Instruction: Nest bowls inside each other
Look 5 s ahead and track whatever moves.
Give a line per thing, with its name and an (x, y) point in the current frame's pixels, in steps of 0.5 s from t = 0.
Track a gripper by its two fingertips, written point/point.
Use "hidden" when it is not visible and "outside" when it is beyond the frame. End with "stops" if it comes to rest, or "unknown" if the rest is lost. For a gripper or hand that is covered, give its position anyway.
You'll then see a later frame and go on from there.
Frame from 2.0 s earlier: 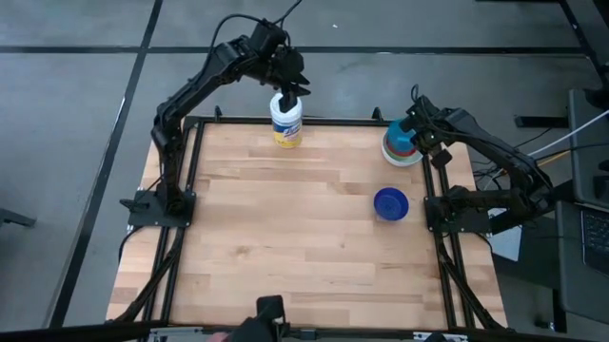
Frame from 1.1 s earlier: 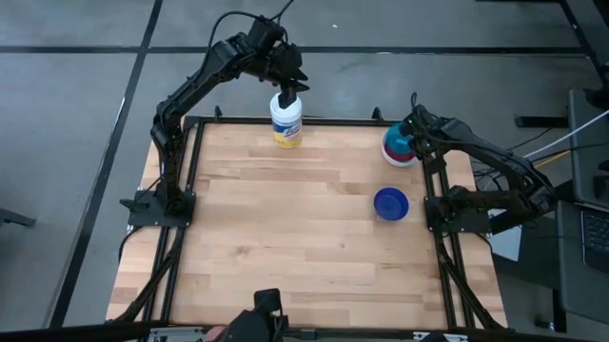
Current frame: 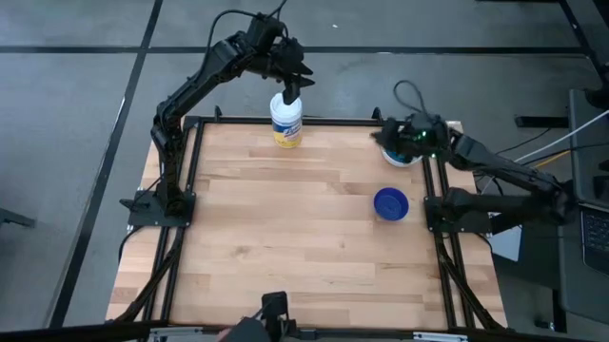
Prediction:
dark blue bowl: (391, 204) (391, 204) (391, 204) (390, 205) (386, 213) (388, 182) (389, 151) (392, 125) (397, 104) (416, 130) (412, 149)
robot's left gripper: (314, 75)/(315, 83) (323, 89)/(324, 99) (328, 103)/(330, 112) (328, 103)/(330, 113) (328, 103)/(329, 113) (328, 101)/(329, 111) (328, 101)/(328, 111) (324, 94)/(325, 103) stops
robot's right gripper: (371, 135)/(377, 141) (369, 206)/(377, 204) (379, 216)/(387, 212) (374, 221)/(383, 218) (371, 219)/(372, 219) (351, 147)/(351, 147) (376, 128)/(376, 128) (372, 115)/(372, 115) (382, 97)/(382, 97) (401, 123)/(401, 123) (398, 147)/(398, 147)

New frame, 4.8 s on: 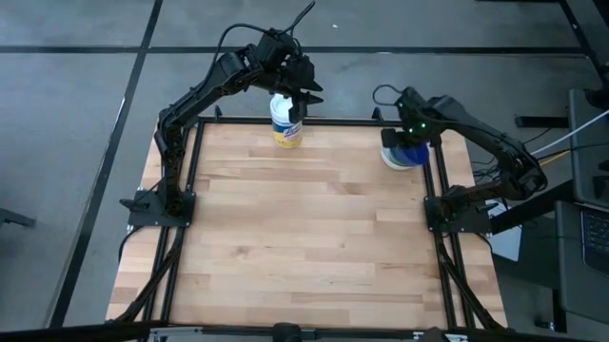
robot's left gripper: (322, 91)/(323, 101) (322, 91)/(323, 101) (322, 91)/(323, 101) (320, 88)/(321, 98) (320, 88)/(321, 97) (320, 88)/(321, 97) (320, 88)/(321, 97) (328, 83)/(328, 93) (254, 39)/(254, 50) (111, 97)/(111, 97) (84, 119)/(84, 122)
robot's right gripper: (400, 148)/(400, 148) (400, 144)/(400, 144) (397, 144)/(397, 144) (398, 144)/(398, 144) (389, 140)/(400, 139) (398, 141)/(409, 139) (392, 141)/(402, 140) (324, 104)/(328, 100) (340, 82)/(340, 75) (394, 108)/(394, 108) (438, 121)/(438, 117)

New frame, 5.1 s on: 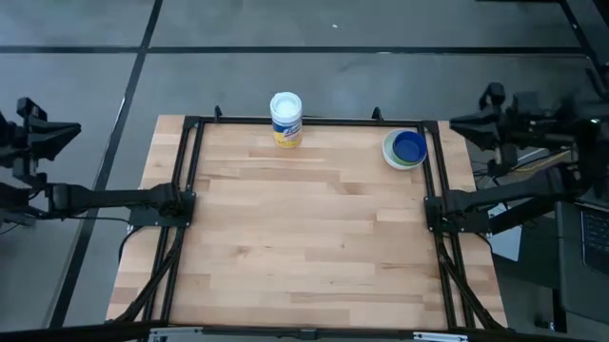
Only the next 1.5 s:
robot's left gripper: (84, 123)/(84, 126) (113, 136)/(114, 138) (178, 152)/(178, 153) (216, 163)/(216, 164)
robot's right gripper: (447, 125)/(446, 121) (471, 144)/(471, 141) (433, 162)/(433, 154) (398, 176)/(399, 168)

